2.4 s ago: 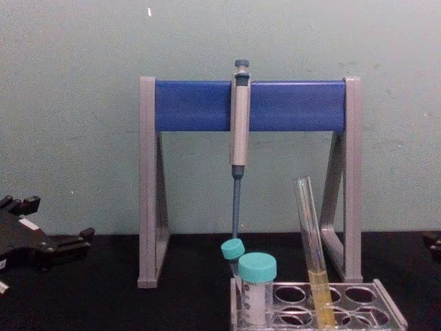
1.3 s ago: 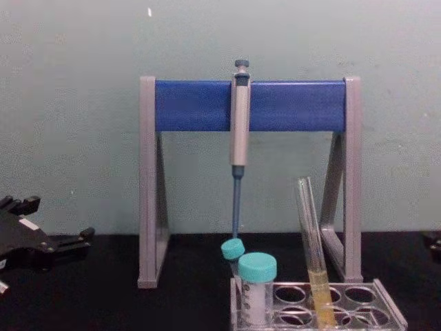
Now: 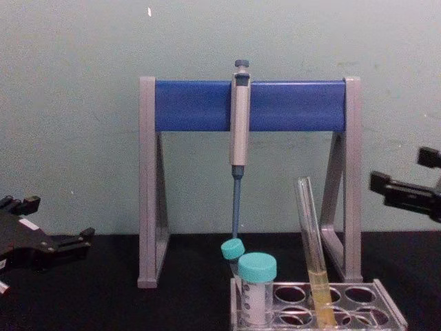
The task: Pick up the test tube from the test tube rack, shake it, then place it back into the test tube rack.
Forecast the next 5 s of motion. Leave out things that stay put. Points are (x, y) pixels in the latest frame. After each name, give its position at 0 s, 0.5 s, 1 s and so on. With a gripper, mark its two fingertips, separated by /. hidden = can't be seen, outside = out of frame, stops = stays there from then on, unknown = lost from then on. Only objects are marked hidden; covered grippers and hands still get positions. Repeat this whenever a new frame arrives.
glass test tube with yellow liquid: (316, 259) (316, 259) (316, 259) (316, 259) (316, 258) (317, 258) (318, 257) (319, 257) (329, 188) (341, 138) (346, 115)
robot's right gripper: (376, 180)/(424, 155) (306, 199)/(349, 173) (286, 223)/(329, 199) (285, 230)/(327, 206) (285, 228)/(327, 206) (289, 226)/(322, 208) (301, 220)/(314, 213) (303, 219)/(313, 214) (317, 149)/(327, 147) (348, 68)/(358, 66) (343, 71)/(354, 68)

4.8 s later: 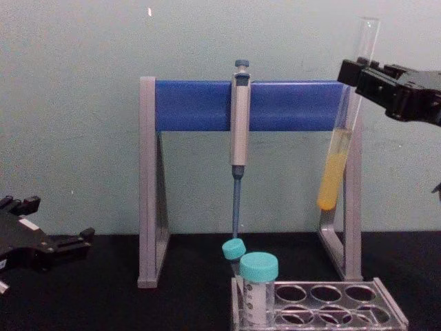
glass test tube with yellow liquid: (347, 114) (345, 117) (364, 140) (377, 155) (362, 135) (347, 115) (384, 135) (403, 149) (357, 133) (354, 157) (360, 148)
robot's right gripper: (345, 70)/(356, 67) (340, 73)/(352, 70) (331, 74)/(340, 70) (383, 120)/(390, 113) (383, 89)/(393, 82) (345, 67)/(354, 65) (383, 106)/(386, 102) (395, 109)/(403, 100) (347, 96)/(356, 89) (346, 107)/(350, 101) (391, 129)/(397, 122)

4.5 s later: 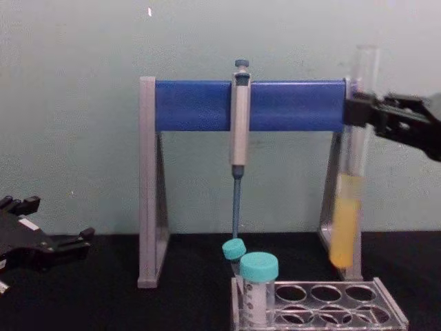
glass test tube with yellow liquid: (354, 157) (360, 148) (365, 140) (361, 142) (356, 143) (349, 159) (337, 195) (330, 218) (326, 236) (324, 247) (322, 257)
robot's right gripper: (346, 107)/(350, 101) (391, 129)/(397, 122) (359, 101)/(368, 96) (332, 100)/(339, 96) (360, 104)/(366, 99) (338, 116)/(345, 110) (328, 154)/(335, 148) (317, 179)/(325, 172) (314, 195)/(321, 188) (310, 210)/(317, 203) (307, 221)/(315, 214)

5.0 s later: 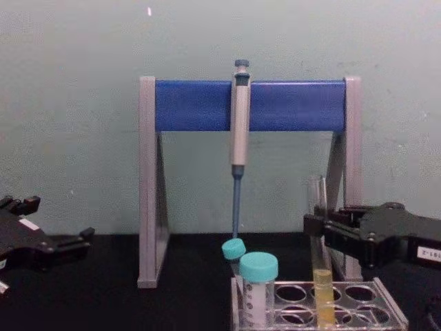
robot's right gripper: (307, 221)/(315, 214) (308, 224)/(316, 217) (308, 224)/(316, 217) (300, 229)/(319, 211) (295, 236)/(326, 206) (303, 205)/(337, 181) (379, 140)/(429, 131) (395, 232)/outside stops

